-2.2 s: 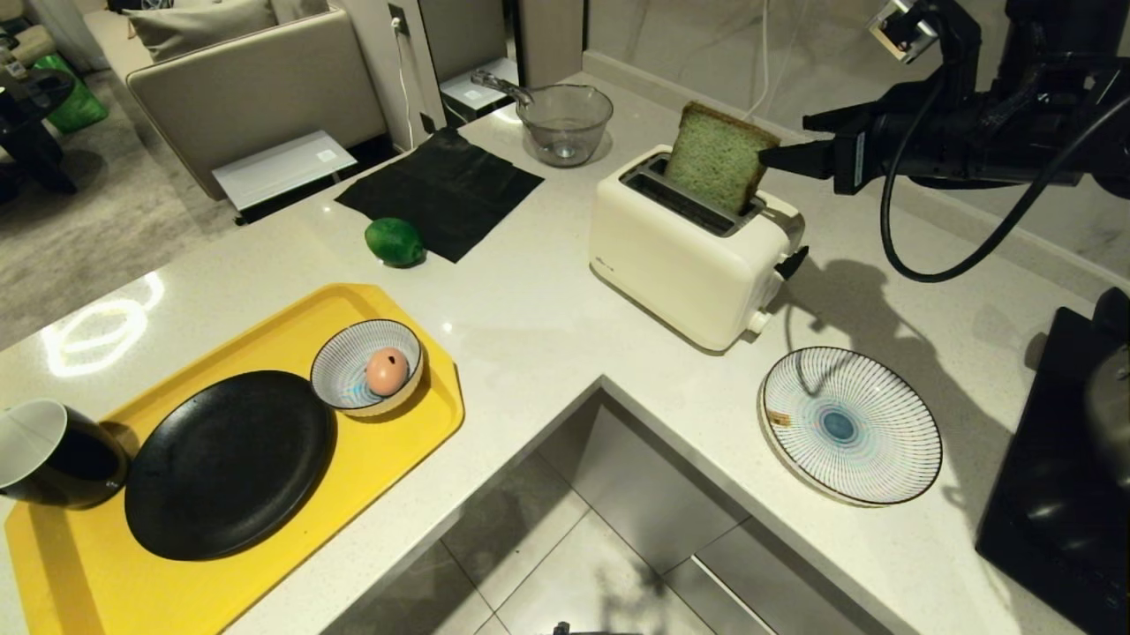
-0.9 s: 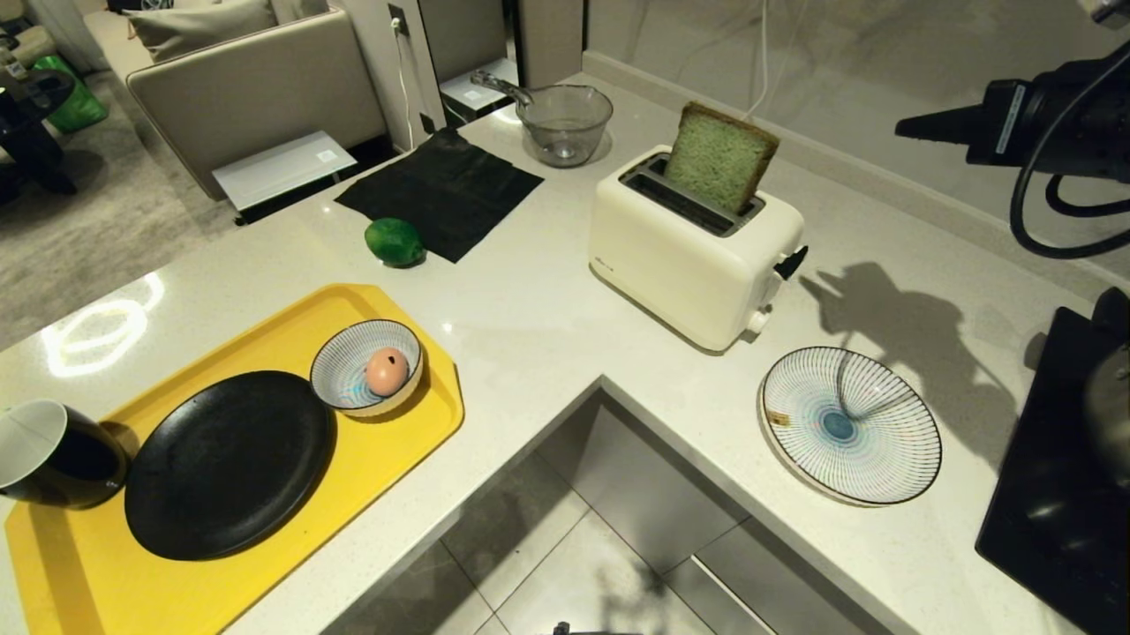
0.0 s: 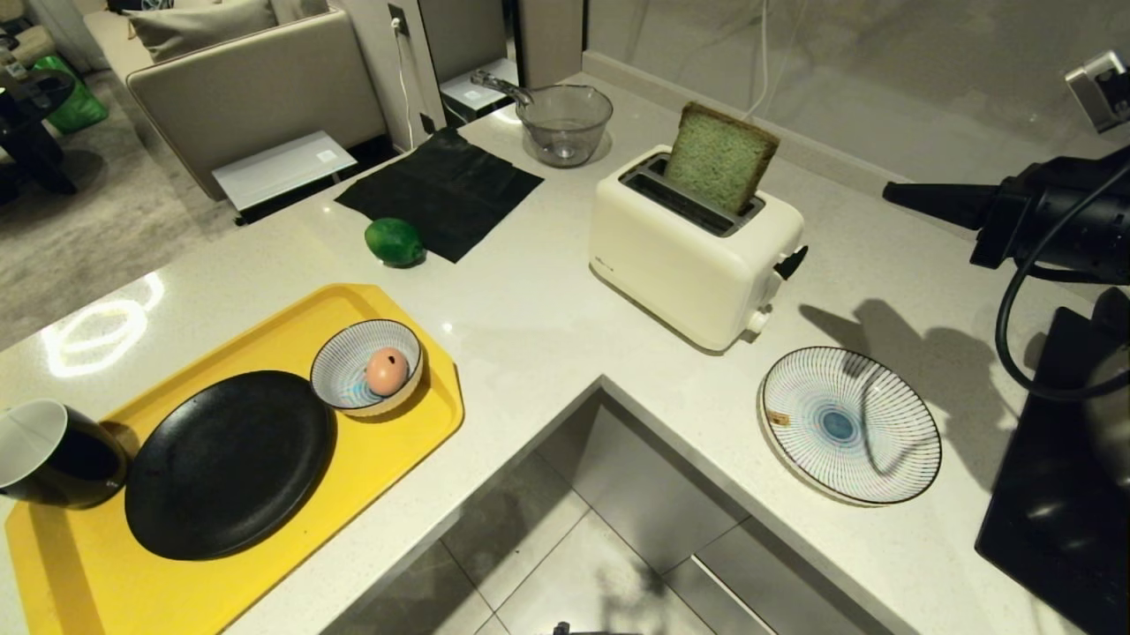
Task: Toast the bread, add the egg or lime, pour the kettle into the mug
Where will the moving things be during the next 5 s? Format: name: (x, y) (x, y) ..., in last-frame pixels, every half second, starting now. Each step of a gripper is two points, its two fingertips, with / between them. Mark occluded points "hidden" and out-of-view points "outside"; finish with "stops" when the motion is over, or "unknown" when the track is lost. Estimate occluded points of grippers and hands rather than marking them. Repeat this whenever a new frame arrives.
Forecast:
green bread slice: (715, 169) (715, 169) (715, 169) (715, 169) (715, 169) (715, 170) (714, 176) (710, 190) (707, 200) stops
black toaster lever: (791, 263) (791, 263) (791, 263) (791, 263) (790, 263) (789, 265) (785, 270) (778, 283) (773, 294) stops
robot's right gripper: (898, 189)/(899, 189) (860, 209)/(861, 209) (815, 220)/(816, 219) (808, 225)/(809, 225) (809, 231)/(809, 230) (800, 249)/(801, 248) (792, 260)/(793, 259) (783, 281)/(784, 280) (777, 295)/(778, 295) (772, 304)/(773, 304) (770, 307)/(771, 306)

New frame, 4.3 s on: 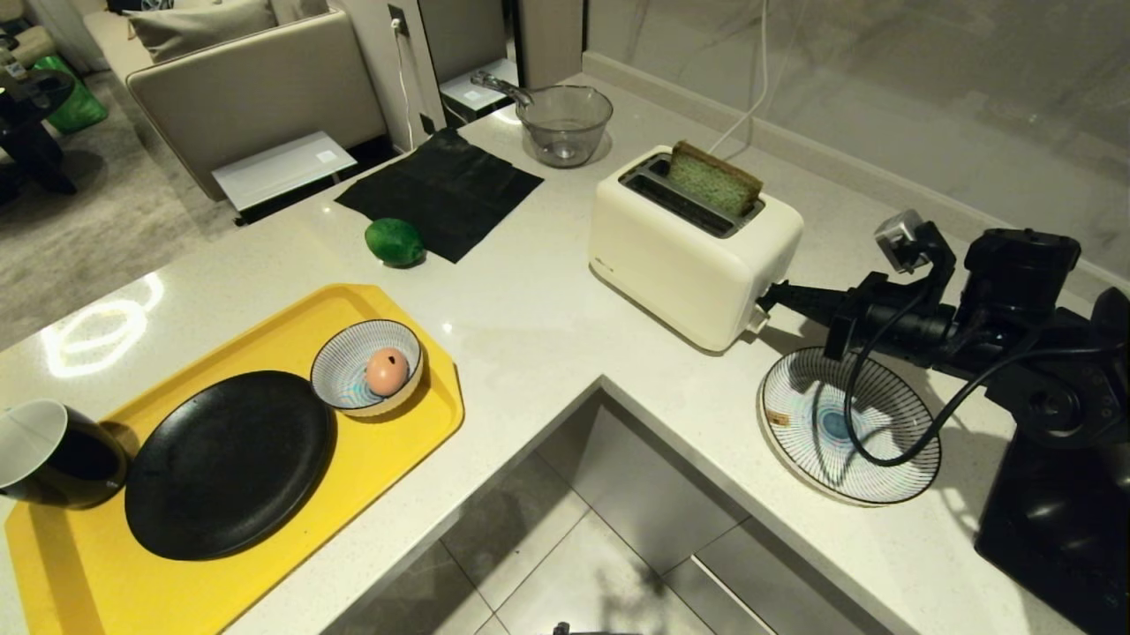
green bread slice: (704, 203) (704, 204) (703, 205) (703, 205) (703, 205) (703, 205) (703, 205) (703, 202) (706, 190) (710, 174) (710, 173)
black toaster lever: (770, 298) (769, 299) (768, 300) (768, 300) (768, 300) (768, 300) (768, 300) (769, 297) (775, 286) (788, 268) (789, 266)
robot's right gripper: (773, 302)/(774, 301) (771, 306)/(771, 306) (768, 307)/(769, 306) (768, 307)/(768, 306) (766, 307)/(767, 307) (766, 306)/(767, 305) (766, 305)/(767, 304) (767, 300)/(768, 300) (778, 283)/(779, 282) (812, 252)/(813, 251) (877, 190)/(878, 189)

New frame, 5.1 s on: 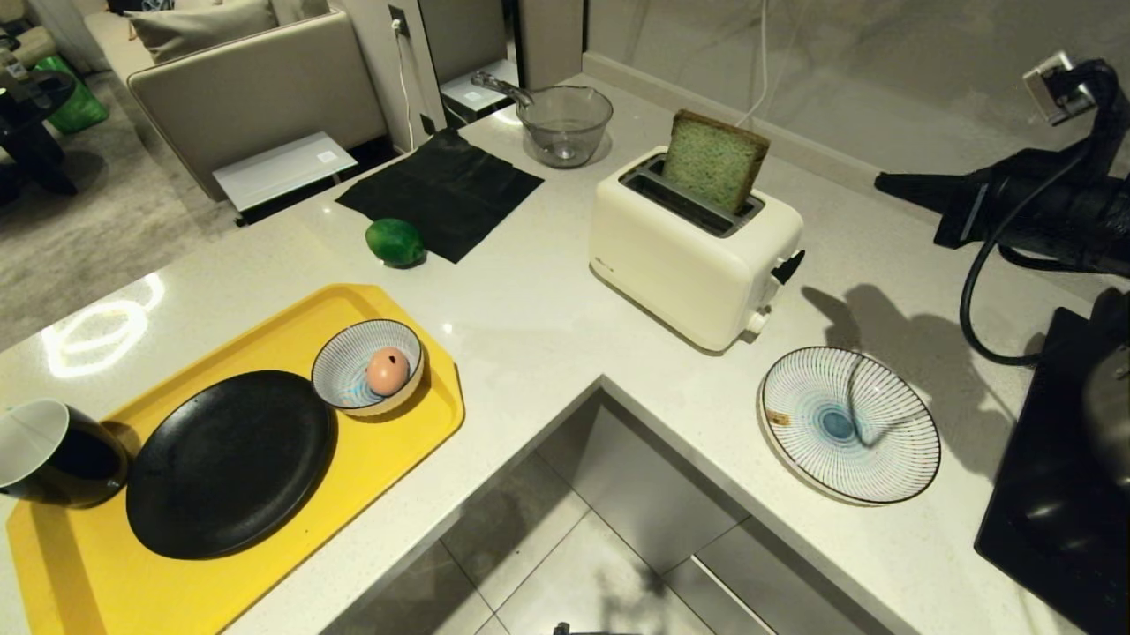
robot's right gripper: (887, 183)/(889, 183) (917, 156)/(926, 155) (872, 163)/(922, 150) (826, 166)/(891, 138) (769, 168)/(833, 136) (744, 165)/(808, 133) (727, 152)/(790, 119) (717, 160)/(779, 127) (715, 166)/(777, 134) (729, 161)/(761, 145) (739, 136)/(741, 135)

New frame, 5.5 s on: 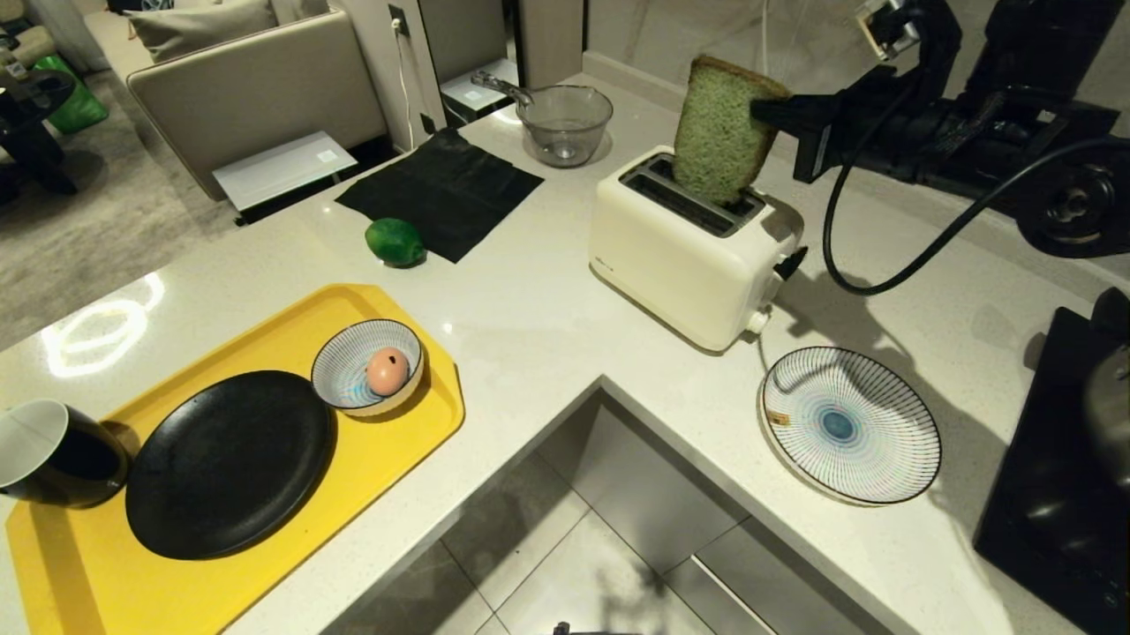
green bread slice: (726, 132) (792, 56) (853, 16) (868, 7) (876, 7) (882, 8) (880, 14) (875, 22) (888, 32) stops
black toaster lever: (791, 263) (791, 263) (791, 263) (791, 263) (791, 263) (791, 263) (783, 248) (772, 227) (772, 224) (770, 224) (891, 262)
robot's right gripper: (761, 105)/(763, 103) (844, 13)/(847, 12) outside outside outside outside outside outside outside outside outside

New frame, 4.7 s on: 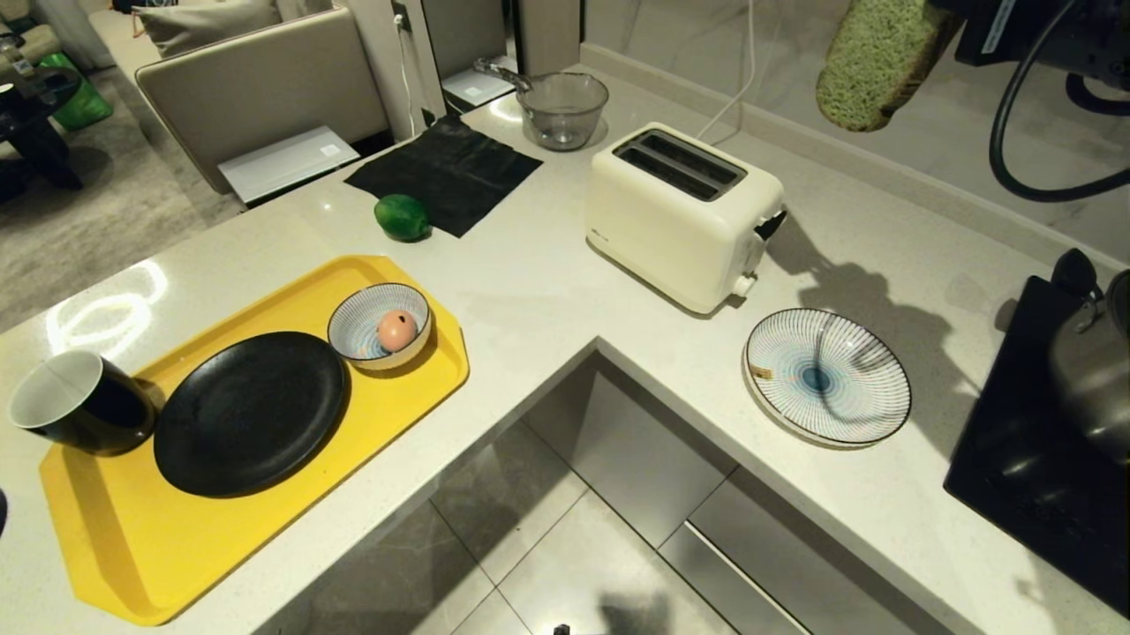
green bread slice: (886, 42) (888, 40) (885, 40) (847, 51) (765, 97) (662, 197) (560, 296) (533, 322) (521, 333) (531, 323) (541, 317)
black toaster lever: (770, 224) (952, 282) (1111, 332) hidden hidden hidden hidden hidden hidden hidden hidden
robot's right gripper: outside outside outside outside (805, 48)/(808, 47) (651, 190)/(654, 188) (578, 263)/(581, 261) (541, 306)/(544, 304) (524, 313)/(527, 311) (543, 301)/(546, 299) (564, 287)/(566, 286)

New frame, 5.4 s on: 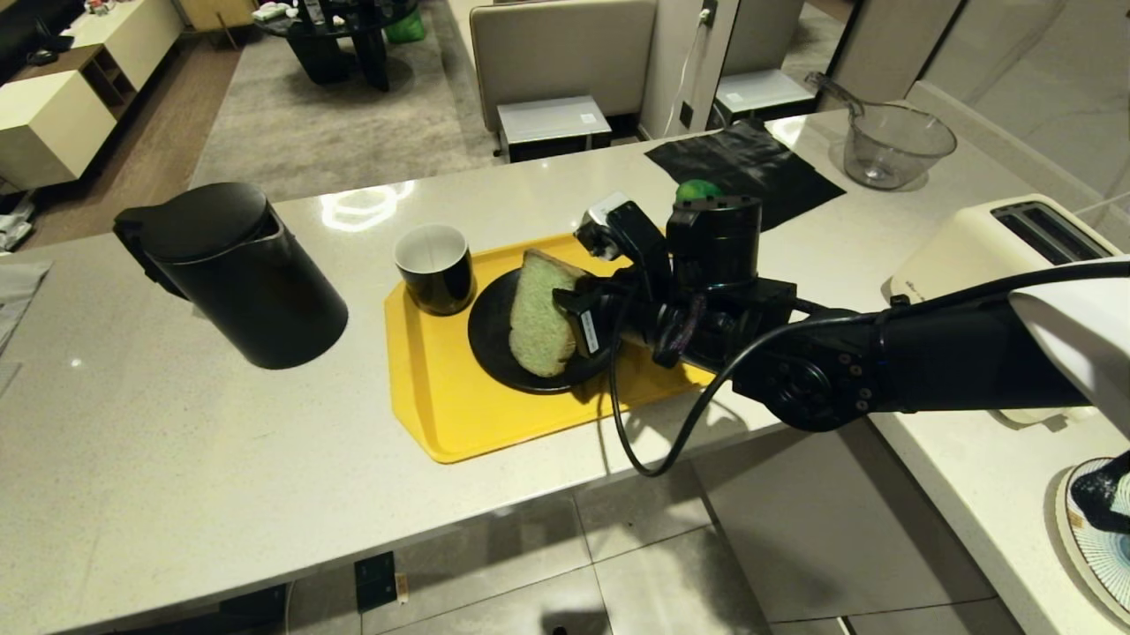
green bread slice: (549, 314) (545, 313) (540, 313) (537, 302) (534, 285) stops
robot's right gripper: (561, 292)/(574, 284) (545, 306)/(593, 275) (523, 305)/(584, 259) (507, 321)/(571, 265) (524, 319)/(590, 263) (559, 255)/(610, 223) (650, 143)/(651, 142) (797, 37)/(799, 37) (887, 74)/(889, 73) (826, 203)/(827, 201) (746, 250)/(748, 249)

